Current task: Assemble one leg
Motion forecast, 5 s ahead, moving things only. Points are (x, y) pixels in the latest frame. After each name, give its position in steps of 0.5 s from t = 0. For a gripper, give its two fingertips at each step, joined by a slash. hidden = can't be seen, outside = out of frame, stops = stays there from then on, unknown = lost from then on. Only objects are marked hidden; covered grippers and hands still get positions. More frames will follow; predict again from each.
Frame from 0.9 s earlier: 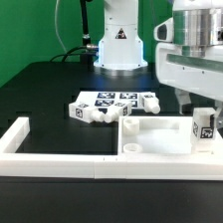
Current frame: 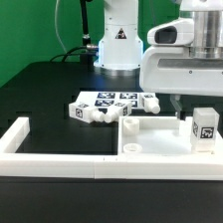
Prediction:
gripper: (183, 119)/outside (196, 119)/(214, 122) (200, 118)/(210, 124) (200, 117)/(214, 126) (189, 116)/outside (192, 121)/outside (198, 120)/(214, 124) (203, 120)/(209, 126) (194, 121)/outside (186, 123)/outside (195, 124)/(219, 124)

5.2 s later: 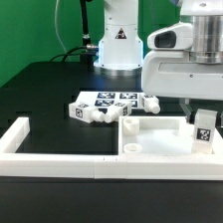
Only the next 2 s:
gripper: (196, 123)/(216, 125) (198, 122)/(212, 127) (205, 121)/(209, 128) (205, 121)/(207, 128) (205, 122)/(202, 127)

